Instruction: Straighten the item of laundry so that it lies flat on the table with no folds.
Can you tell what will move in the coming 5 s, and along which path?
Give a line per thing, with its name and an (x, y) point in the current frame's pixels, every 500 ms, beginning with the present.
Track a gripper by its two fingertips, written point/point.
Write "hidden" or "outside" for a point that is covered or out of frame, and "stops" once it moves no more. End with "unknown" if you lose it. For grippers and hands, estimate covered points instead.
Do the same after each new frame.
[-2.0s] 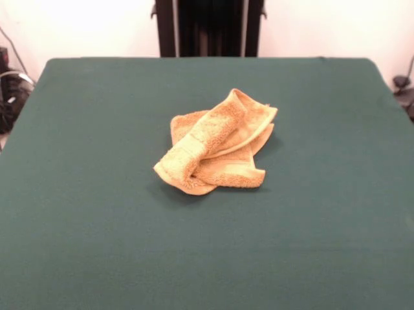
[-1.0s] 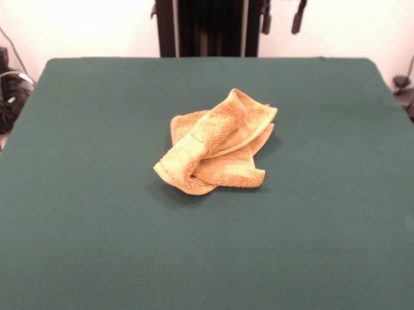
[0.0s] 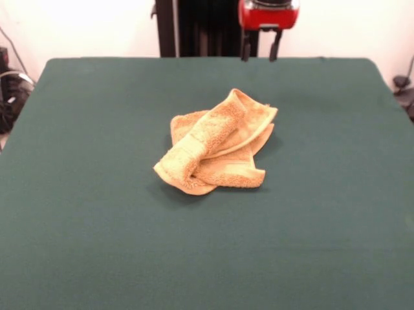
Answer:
gripper: (272, 60)/(252, 60) (275, 64)/(255, 65) (274, 67)/(255, 68) (275, 68)/(256, 69) (277, 63)/(257, 64) (276, 65)/(257, 66) (277, 75)/(257, 75) (279, 91)/(258, 92) (279, 107)/(257, 107) (279, 117)/(257, 118) (281, 116)/(259, 117)

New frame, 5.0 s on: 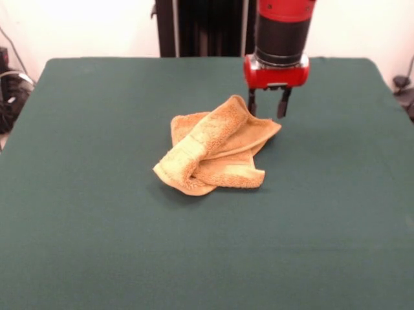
gripper: (281, 116)/(259, 117) (284, 109)/(262, 110) (292, 96)/(268, 98) (298, 97)/(273, 98) (298, 97)/(273, 99) (293, 103)/(268, 104) (280, 117)/(257, 118) (276, 119)/(255, 121) (281, 122)/(261, 126) (290, 123)/(270, 128) (292, 121)/(273, 127)

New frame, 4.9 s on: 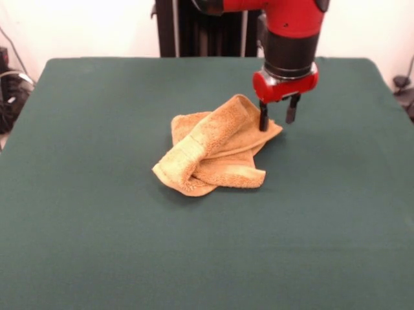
orange towel: (217, 147) (216, 147) (216, 147) (216, 147) (216, 147) (215, 149) (215, 149) (212, 149) (168, 147) (151, 145) (151, 145)
gripper: (291, 122)/(272, 128) (294, 120)/(275, 126) (290, 121)/(269, 127) (277, 122)/(256, 128) (277, 129)/(257, 135) (274, 139)/(254, 146) (274, 139)/(254, 146) (270, 139)/(250, 145) (221, 138)/(198, 142) (202, 137)/(180, 141) (202, 137)/(180, 141)

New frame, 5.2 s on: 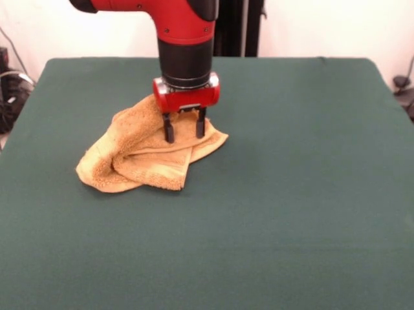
orange towel: (151, 145) (151, 143) (151, 141) (151, 141) (150, 141) (147, 141) (143, 140) (141, 139) (138, 134) (131, 130) (131, 130)
gripper: (201, 136)/(179, 140) (199, 127)/(177, 131) (199, 118)/(176, 122) (198, 119)/(176, 123) (199, 119)/(177, 124) (186, 122)/(164, 126) (179, 125)/(158, 130) (179, 127)/(158, 131) (170, 105)/(148, 110) (150, 79)/(127, 81) (154, 80)/(131, 84)

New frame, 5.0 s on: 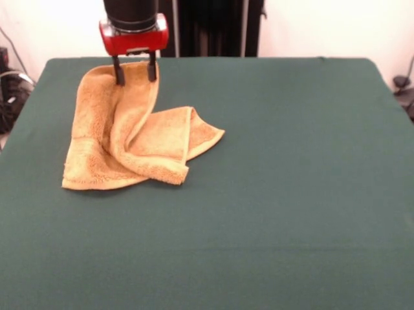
orange towel: (131, 130) (133, 131) (133, 133) (133, 132) (132, 133) (127, 135) (119, 137) (117, 138) (116, 138) (116, 140) (115, 145)
gripper: (154, 80)/(131, 84) (165, 90)/(144, 94) (160, 105)/(140, 110) (159, 107)/(139, 111) (159, 107)/(139, 111) (146, 102)/(124, 106) (117, 91)/(94, 93) (113, 94)/(90, 96) (110, 95)/(87, 97) (107, 103)/(83, 104) (105, 122)/(82, 124)

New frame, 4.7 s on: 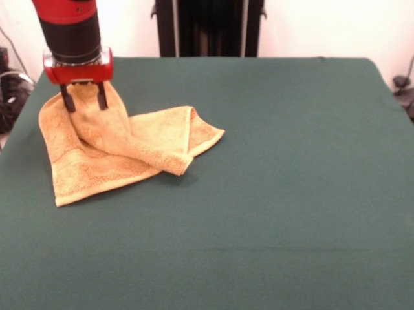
gripper: (106, 110)/(82, 112) (106, 127)/(83, 129) (105, 128)/(82, 130) (105, 128)/(82, 130) (105, 128)/(82, 130) (105, 128)/(82, 130) (99, 126)/(76, 127) (82, 120)/(58, 121) (76, 119)/(51, 120) (77, 118)/(51, 119) (91, 95)/(65, 96)

